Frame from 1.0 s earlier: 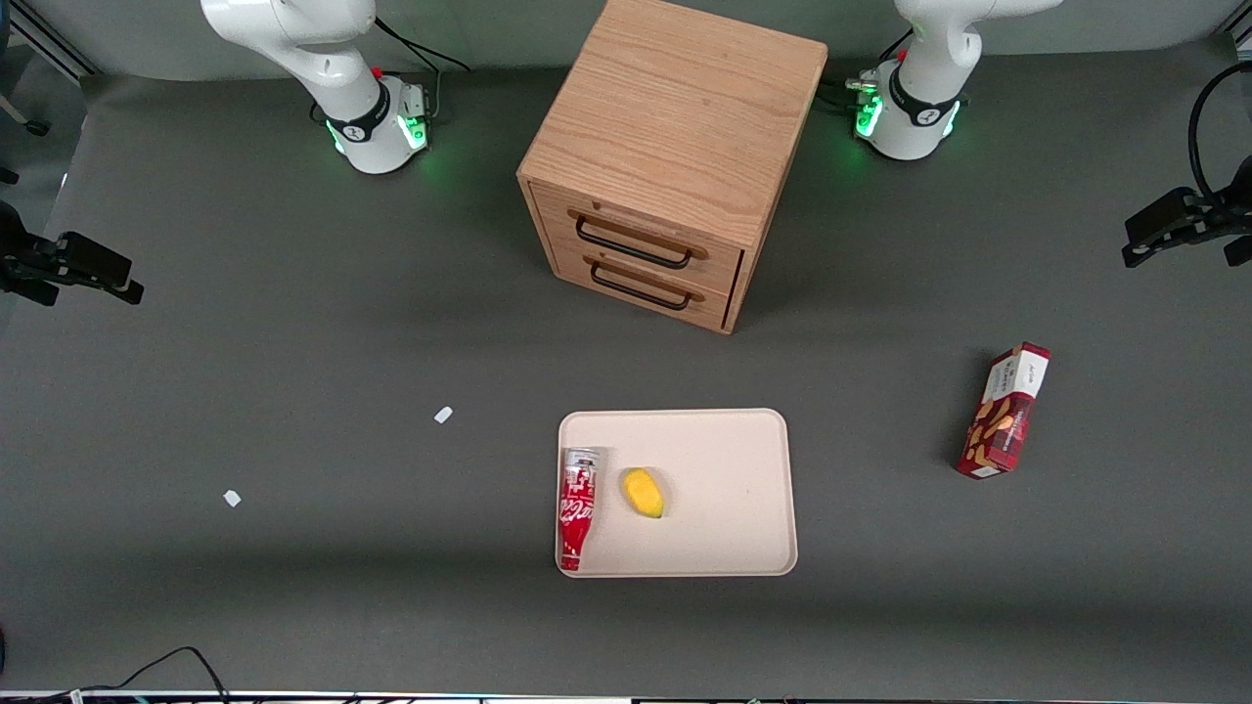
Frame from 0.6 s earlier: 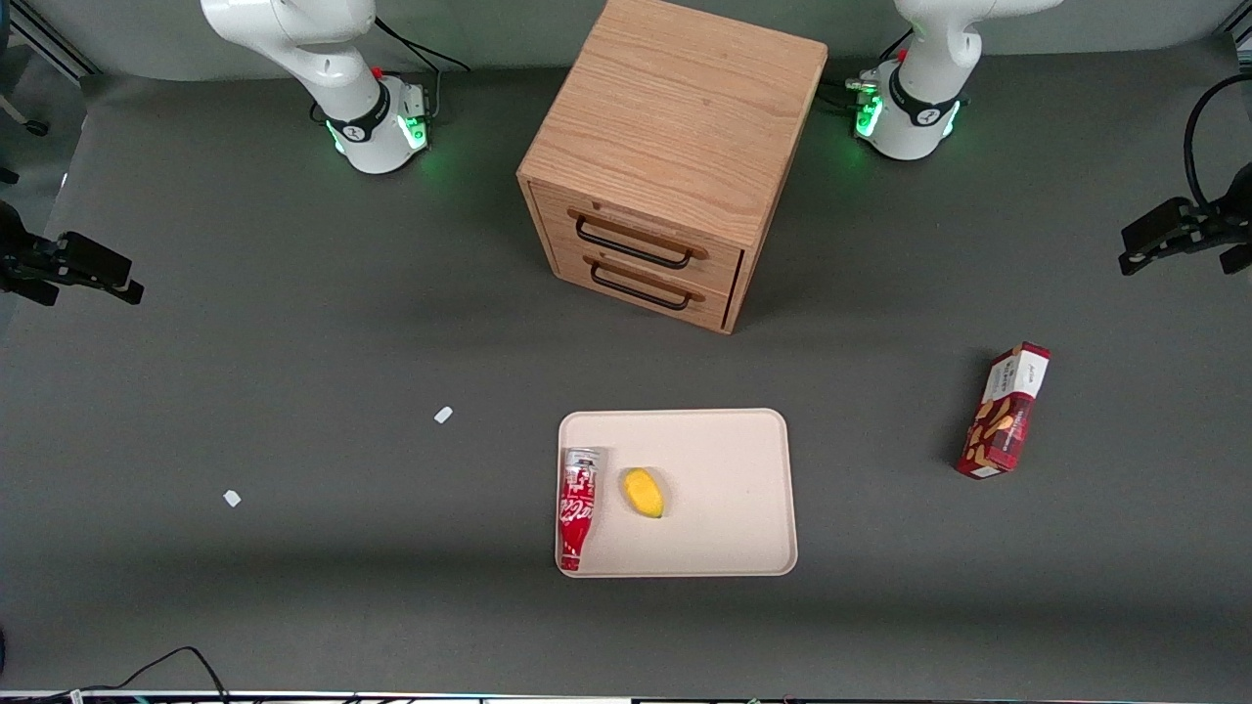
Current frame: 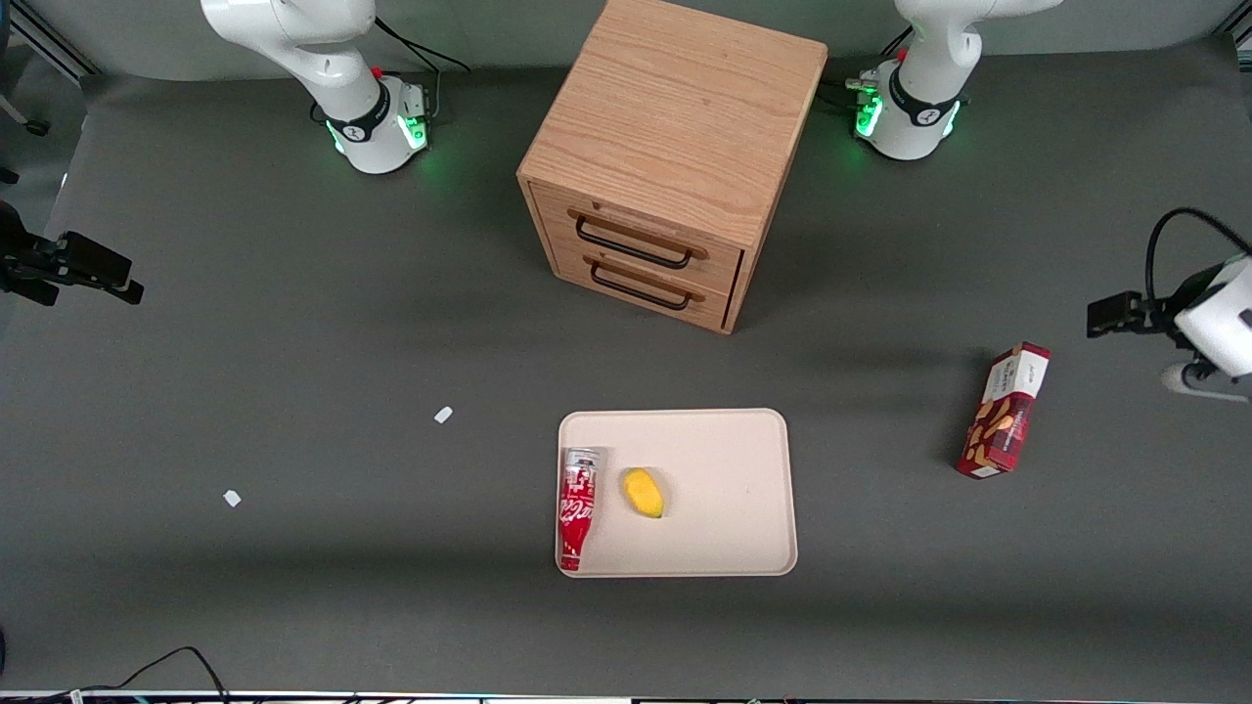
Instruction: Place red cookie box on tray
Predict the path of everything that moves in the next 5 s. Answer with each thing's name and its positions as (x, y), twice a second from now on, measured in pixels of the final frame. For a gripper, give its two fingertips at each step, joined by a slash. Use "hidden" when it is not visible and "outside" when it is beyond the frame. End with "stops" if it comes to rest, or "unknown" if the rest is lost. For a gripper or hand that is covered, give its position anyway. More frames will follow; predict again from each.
red cookie box: (1004, 411) (1004, 411) (1004, 411) (1004, 411) (1004, 411) (1000, 396) (996, 379) (924, 412) (845, 450) (776, 483) (775, 483)
gripper: (1093, 330)/(1176, 339) (1034, 391)/(1103, 410) (993, 396)/(1051, 418) (980, 406)/(1021, 422) (994, 414)/(1006, 419) (1030, 412)/(1041, 416) (998, 386)/(1011, 388) (837, 442)/(849, 442) (772, 484)/(781, 484) (768, 489)/(778, 489) (752, 495)/(799, 493)

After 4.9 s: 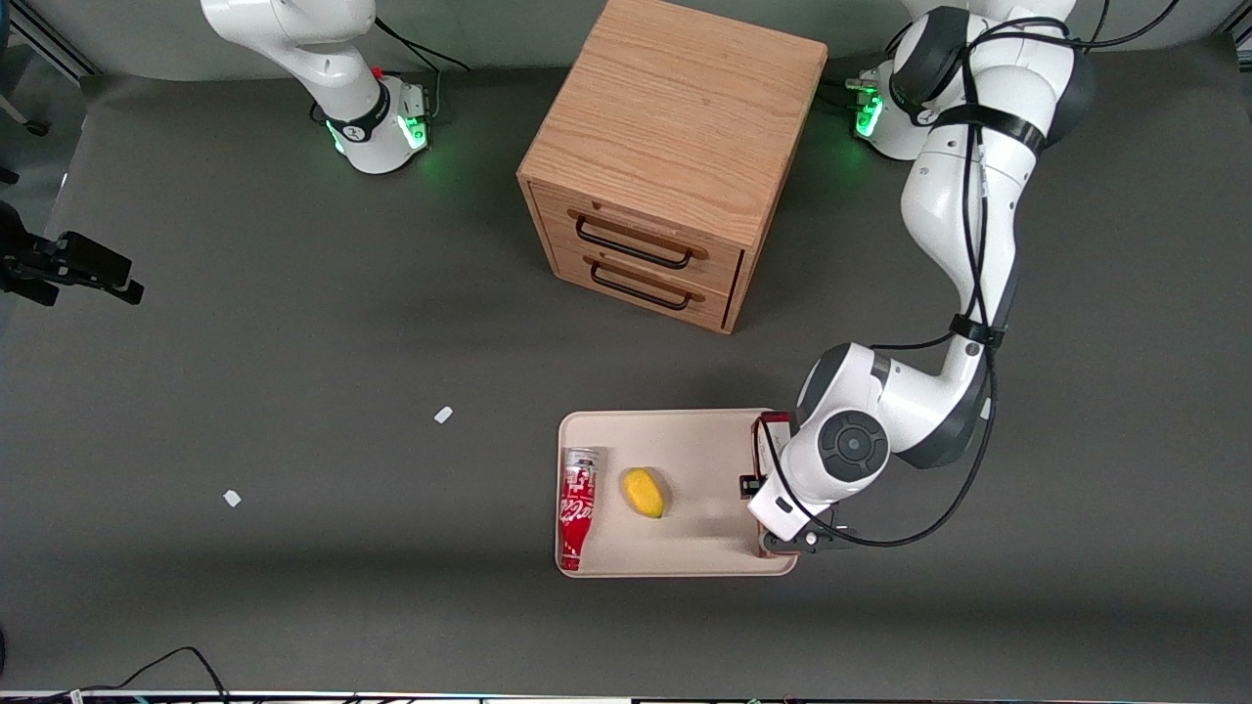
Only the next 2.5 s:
gripper: (755, 495)/(796, 493) (750, 503)/(806, 495) (847, 470)/(915, 454) (1020, 372)/(1100, 361) (1088, 298)/(1172, 289) unknown

